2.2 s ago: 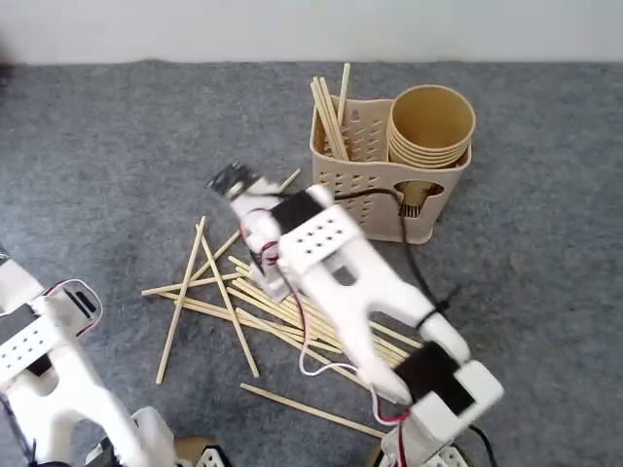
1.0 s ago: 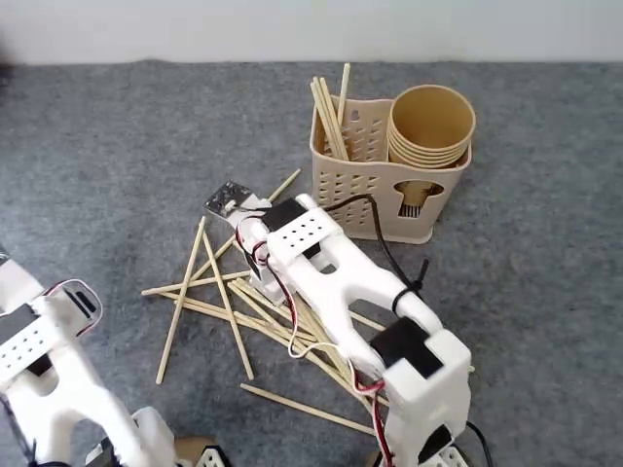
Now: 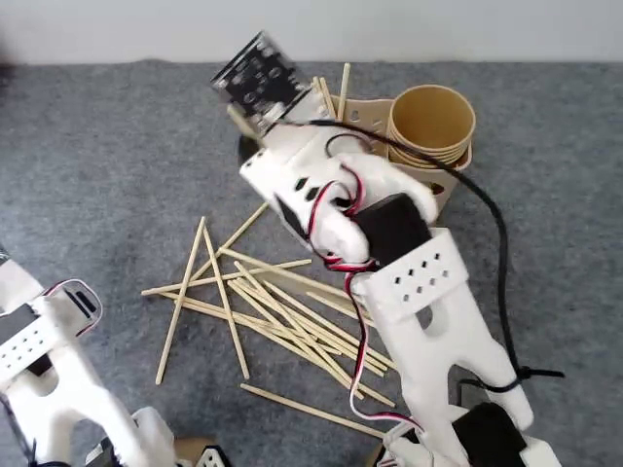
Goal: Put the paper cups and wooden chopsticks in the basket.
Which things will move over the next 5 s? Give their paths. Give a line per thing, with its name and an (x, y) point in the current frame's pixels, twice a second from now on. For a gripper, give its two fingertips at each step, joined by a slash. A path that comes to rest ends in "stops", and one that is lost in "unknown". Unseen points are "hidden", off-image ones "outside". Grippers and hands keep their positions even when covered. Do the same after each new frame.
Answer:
wooden chopstick: (275, 167) (313, 74) (339, 42) (342, 68) (342, 107) (342, 131) stops
wooden chopstick: (299, 278) (299, 280) (299, 280) (299, 280) (299, 280) (299, 280) (298, 281) (292, 280) (280, 278) (273, 264) (268, 241)
wooden chopstick: (319, 299) (319, 299) (319, 299) (319, 299) (319, 299) (319, 299) (319, 299) (315, 300) (309, 300) (301, 287) (292, 267)
wooden chopstick: (299, 329) (299, 329) (299, 329) (299, 329) (299, 329) (299, 329) (297, 330) (290, 330) (284, 329) stops
wooden chopstick: (336, 327) (336, 327) (336, 327) (336, 327) (336, 327) (336, 327) (336, 327) (333, 327) (324, 328) (311, 317) (294, 298)
right gripper: (253, 141)/(263, 136) (292, 39)/(305, 37) (321, 0)/(335, 0) (315, 60)/(333, 56) (297, 161)/(320, 149) (280, 244)/(305, 228) (273, 289)/(293, 275) (275, 303)/(291, 291) (273, 291)/(282, 284) (272, 273)/(278, 268) (270, 251)/(277, 247)

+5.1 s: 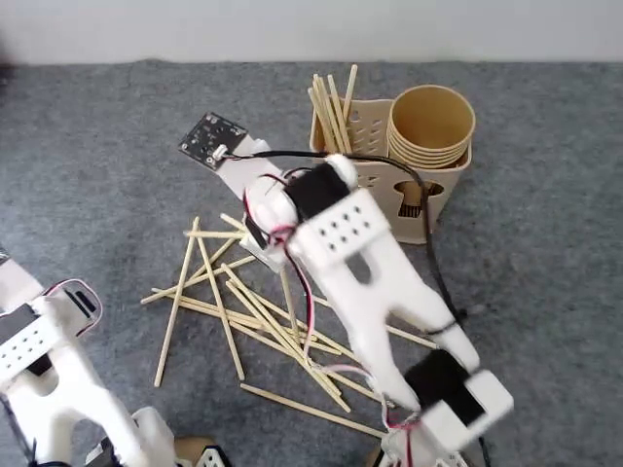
wooden chopstick: (219, 302) (220, 300) (220, 300) (220, 300) (220, 300) (218, 300) (216, 301) (215, 301) (213, 302) (205, 303) (205, 303)
wooden chopstick: (267, 236) (266, 269) stops
wooden chopstick: (290, 263) (291, 248) stops
wooden chopstick: (281, 329) (282, 332) (282, 331) (282, 330) (282, 330) (279, 334) (273, 341) (271, 340) (271, 340) (274, 291) (290, 190)
wooden chopstick: (288, 346) (288, 346) (288, 346) (288, 346) (288, 346) (283, 351) (274, 357) (275, 356) (276, 354) (302, 331) (311, 238)
wooden chopstick: (258, 327) (258, 327) (258, 327) (258, 327) (258, 327) (258, 327) (258, 327) (259, 331) (263, 340) (268, 296) (290, 199)
wooden chopstick: (290, 295) (303, 297) stops
right gripper: (270, 247)/(276, 242) (273, 265)/(288, 251) (287, 286)/(305, 269) (301, 308)/(323, 287) (275, 341)/(299, 318) (270, 346)/(294, 323) (266, 344)/(291, 321) (263, 343)/(283, 326) (264, 345)/(271, 340) (269, 297)/(275, 291) (292, 202)/(304, 197)

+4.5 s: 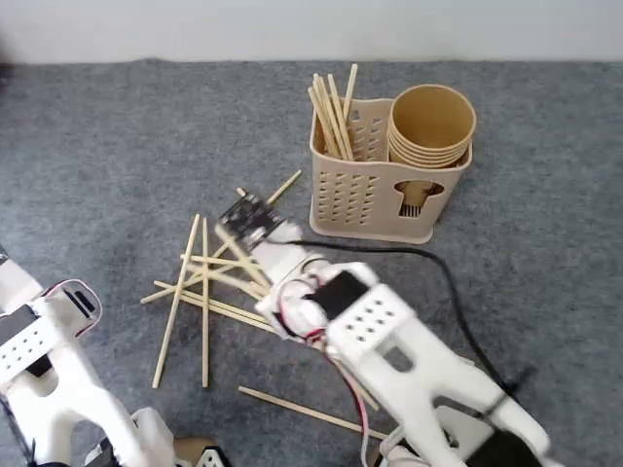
wooden chopstick: (274, 291) (290, 190) (315, 87) (354, 24) (372, 23) (380, 16) (385, 14) (377, 34) (369, 55) (360, 77) (349, 100)
wooden chopstick: (302, 331) (311, 238) (329, 137) (358, 63) (372, 61) (377, 52) (381, 48) (376, 68) (371, 89) (370, 112) (373, 138)
wooden chopstick: (268, 296) (290, 199) (304, 96) (339, 53) (362, 49) (366, 50) (368, 55) (361, 77) (355, 98) (348, 113) (340, 124)
right gripper: (269, 297)/(275, 291) (292, 202)/(304, 197) (312, 97)/(326, 91) (344, 11)/(359, 9) (363, 5)/(377, 3) (373, 2)/(388, 2) (379, 4)/(394, 4) (370, 25)/(385, 24) (361, 45)/(376, 44) (343, 95)/(360, 91) (318, 165)/(338, 155)

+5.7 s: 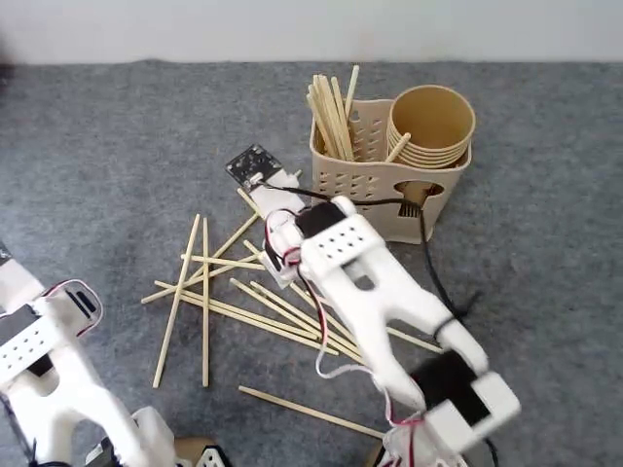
wooden chopstick: (266, 269) (266, 269) (265, 270) (264, 253) (260, 217) (262, 139) (306, 76) (342, 65) (340, 92) (338, 120) (337, 131)
wooden chopstick: (290, 244) (290, 244) (283, 265) (279, 257) (278, 237) (284, 172) (318, 107) (349, 91) (353, 112) (357, 134) (358, 142)
wooden chopstick: (307, 298) (307, 298) (304, 298) (298, 284) (282, 275) (263, 274) stops
right gripper: (284, 263)/(308, 245) (275, 283)/(297, 265) (276, 279)/(284, 273) (272, 263)/(279, 257) (272, 237)/(280, 231) (276, 167)/(288, 162) (305, 90)/(320, 86) (326, 84)/(343, 79) (306, 149)/(328, 137) (286, 213)/(312, 196) (270, 268)/(295, 247)

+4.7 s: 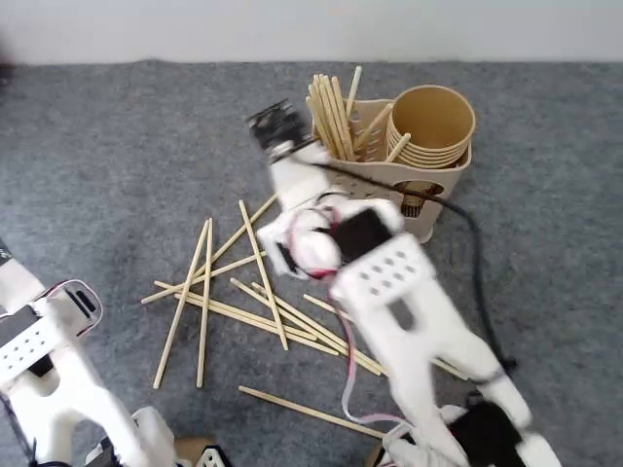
wooden chopstick: (263, 274) (263, 274) (266, 276) (270, 269) (281, 231) (305, 175) (351, 58) (372, 57) (355, 114) (341, 131) (340, 131)
wooden chopstick: (306, 326) (306, 326) (304, 324) (298, 301) (280, 285) (256, 316) stops
wooden chopstick: (326, 331) (326, 331) (323, 332) (314, 334) (306, 332) stops
right gripper: (278, 239)/(306, 219) (265, 287)/(288, 266) (265, 305)/(279, 291) (268, 283)/(274, 277) (272, 227)/(281, 221) (287, 148)/(301, 142) (336, 25)/(352, 24) (360, 19)/(374, 19) (315, 119)/(349, 107) (268, 235)/(296, 217) (245, 293)/(265, 277)

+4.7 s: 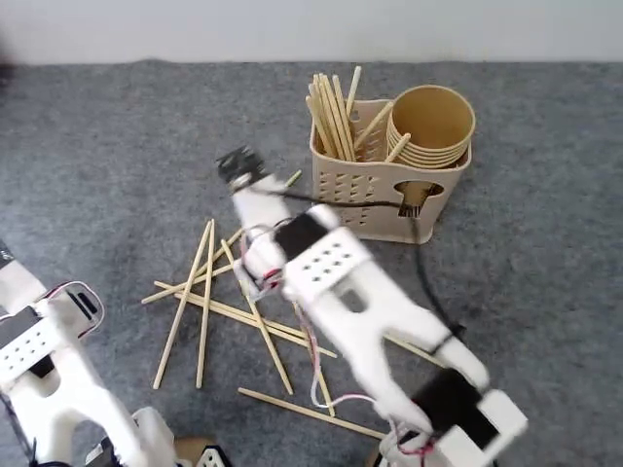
wooden chopstick: (204, 303) (204, 303) (200, 305) (200, 305) (200, 305) (200, 305) (200, 305) (200, 305) (200, 305) (197, 305) (191, 305)
wooden chopstick: (256, 316) (256, 316) (267, 308) (274, 185) (315, 120) (355, 67) (375, 69) (368, 99) (354, 131) stops
right gripper: (256, 278)/(279, 260) (238, 304)/(256, 289) (245, 289)/(252, 284) (270, 189)/(280, 183) (309, 127)/(321, 123) (348, 74)/(361, 72) (369, 73)/(381, 71) (372, 95)/(401, 92) (370, 148)/(409, 144) (362, 212)/(376, 210) (356, 220)/(368, 218)
left gripper: (43, 327)/(51, 322) (43, 327)/(51, 322) (43, 327)/(51, 322) (55, 325)/(62, 320) (55, 325)/(62, 320) (55, 325)/(62, 320) (55, 325)/(62, 320) (55, 325)/(62, 320) (55, 304)/(64, 300) (73, 269)/(83, 267) (115, 262)/(126, 261)

